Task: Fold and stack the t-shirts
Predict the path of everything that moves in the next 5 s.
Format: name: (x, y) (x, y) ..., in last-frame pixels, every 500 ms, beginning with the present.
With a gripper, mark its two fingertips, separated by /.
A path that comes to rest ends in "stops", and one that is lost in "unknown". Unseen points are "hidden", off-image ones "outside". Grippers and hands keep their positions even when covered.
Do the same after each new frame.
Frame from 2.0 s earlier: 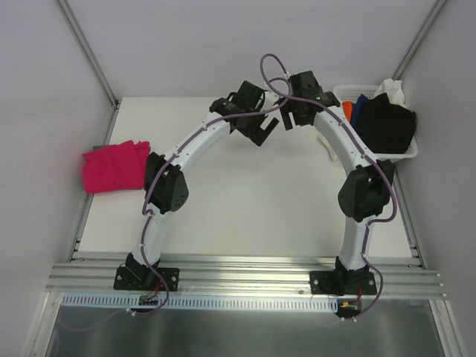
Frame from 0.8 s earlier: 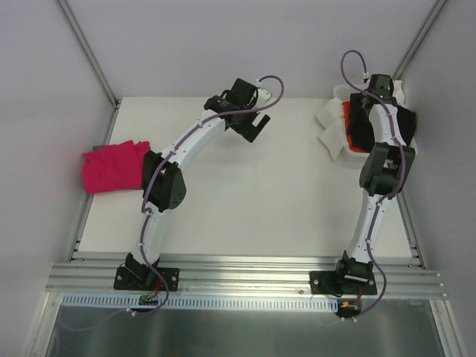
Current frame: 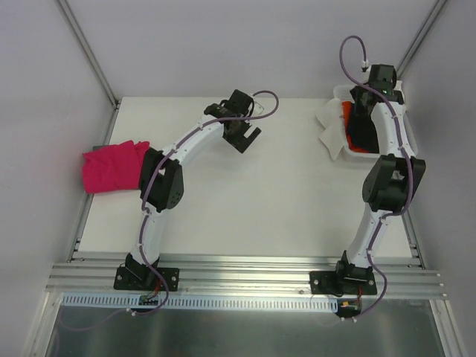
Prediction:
black t-shirt: (370, 125) (262, 101) (270, 159) (270, 160) (269, 159) (272, 164) (265, 194) (267, 209) stops
robot's left gripper: (222, 132)/(240, 148) (177, 110)/(203, 119) (170, 107)/(196, 114) (167, 112)/(192, 120) (168, 112)/(194, 121) (145, 105)/(172, 110) (128, 102)/(157, 104) (136, 114)/(164, 116) stops
robot's right gripper: (360, 112)/(361, 112) (282, 91)/(285, 90) (268, 138)/(287, 130) (259, 154)/(274, 147) (268, 153)/(268, 153) (269, 113)/(269, 113) (288, 136)/(290, 133) (270, 153)/(286, 138) (278, 207)/(289, 194) (288, 189)/(301, 180) (294, 194)/(303, 186)

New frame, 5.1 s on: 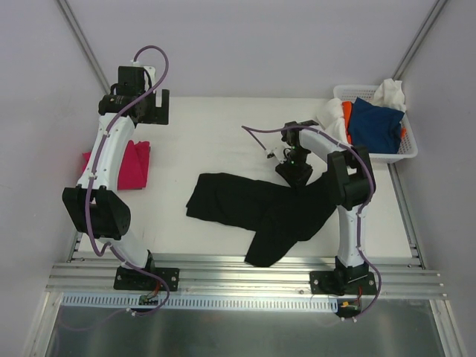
black t-shirt: (269, 211) (259, 197) (244, 177) (266, 192) (266, 192) (266, 192) (265, 191) (263, 189) (260, 185) (254, 182) (241, 200)
robot's left gripper: (135, 117)/(164, 119) (133, 117)/(162, 119) (129, 115)/(159, 117) (130, 118)/(160, 119) (127, 122)/(157, 123) (122, 121)/(152, 123) (121, 121)/(152, 123) (121, 121)/(152, 123) (122, 121)/(152, 123) (123, 122)/(153, 122) (125, 118)/(155, 118)
robot's right gripper: (297, 193)/(302, 188) (291, 152)/(292, 151) (294, 143)/(295, 142) (307, 167)/(323, 152) (269, 203)/(275, 190) (268, 207)/(273, 197) (269, 203)/(274, 193) (274, 192)/(276, 187) (280, 181)/(280, 181) (271, 147)/(271, 146) (264, 155)/(264, 155)

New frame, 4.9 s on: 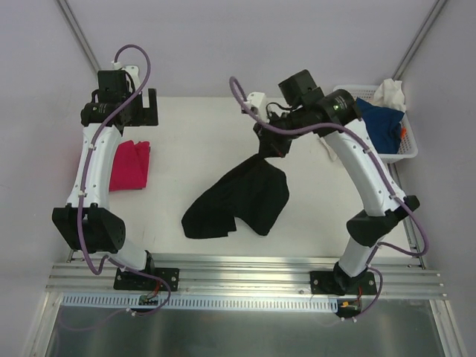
black t-shirt: (239, 199) (255, 208) (258, 210) (258, 210) (258, 210) (258, 210) (258, 210) (258, 210) (258, 210) (258, 204) (268, 176)
robot's left gripper: (125, 119)/(155, 119) (128, 112)/(157, 114) (155, 108)/(181, 116) (166, 102)/(192, 110) (165, 103)/(192, 111) (165, 107)/(191, 115) (165, 108)/(191, 116) (164, 110)/(191, 118) (163, 112)/(190, 119) (162, 118)/(189, 126) (163, 142)/(187, 155)
robot's right gripper: (259, 156)/(259, 156) (286, 180)/(292, 174) (285, 173)/(295, 158) (275, 167)/(281, 154) (273, 170)/(277, 159) (274, 175)/(276, 171) (274, 162)/(275, 162) (274, 163)/(276, 158) (274, 170)/(276, 167) (276, 168)/(276, 168) (282, 119)/(282, 119)

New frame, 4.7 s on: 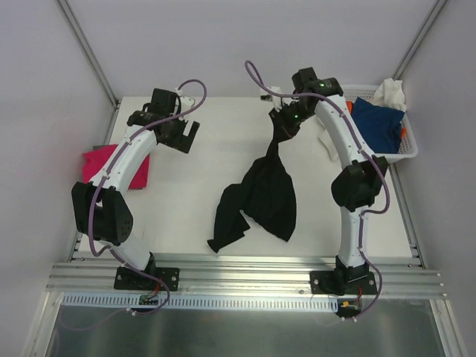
black t-shirt: (258, 199) (277, 155) (254, 177) (249, 197) (254, 210) (257, 202) (260, 195) (262, 192) (262, 186) (259, 170) (247, 174)
robot's left gripper: (164, 138)/(187, 149) (168, 135)/(193, 153) (158, 139)/(184, 156) (157, 132)/(184, 147) (189, 173)/(205, 195) (236, 193)/(240, 218) (258, 213)/(262, 238) (265, 231)/(269, 253) (254, 231)/(254, 232) (218, 165)/(218, 166) (190, 166)/(191, 167)
robot's right gripper: (274, 143)/(274, 143) (280, 105)/(280, 105) (252, 113)/(252, 113) (294, 139)/(294, 139) (294, 137)/(294, 137) (293, 120)/(293, 120) (303, 115)/(303, 115) (306, 114)/(306, 114) (308, 115)/(308, 115) (307, 113)/(307, 113) (298, 127)/(298, 127)

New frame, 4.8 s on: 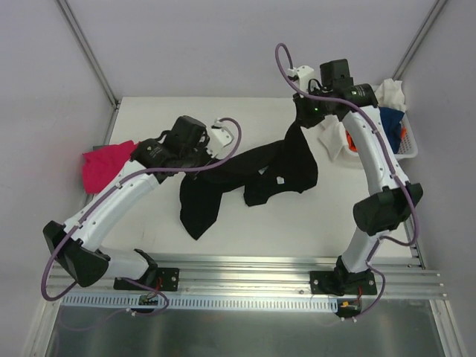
black t-shirt: (249, 173) (243, 176) (239, 178) stops
robot's left gripper: (199, 164)/(200, 165) (188, 166)/(189, 166) (177, 148)/(196, 154) (173, 137)/(188, 142) (165, 163)/(176, 167) (154, 170)/(163, 181) (169, 173)/(175, 186) (170, 176)/(176, 188) (174, 179)/(176, 183) (174, 180)/(175, 181) (172, 172)/(176, 178)
robot's right gripper: (297, 123)/(297, 123) (283, 129)/(283, 129) (284, 133)/(284, 133) stops

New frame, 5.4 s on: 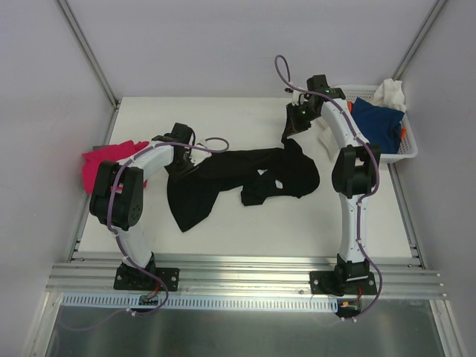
black t-shirt: (239, 178) (239, 178) (239, 178) (239, 176) (242, 158) (249, 146) (267, 162) (263, 180) (248, 178) (245, 167) (242, 172)
robot's left gripper: (172, 174)/(176, 180) (173, 175)/(176, 182) (174, 180)/(174, 181) (174, 145)/(174, 146) (166, 113)/(167, 114) (130, 96)/(131, 97) (94, 102)/(95, 103) (122, 87)/(123, 88) (160, 107)/(161, 107) (163, 103)/(164, 104) (156, 112)/(156, 112)
robot's right gripper: (285, 136)/(285, 136) (285, 136)/(285, 136) (285, 136)/(285, 136) (291, 126)/(291, 126) (332, 80)/(332, 80) (370, 98)/(370, 98) (446, 132)/(446, 132) (435, 99)/(435, 99) (368, 90)/(368, 90) (328, 102)/(328, 102) (320, 113)/(320, 113)

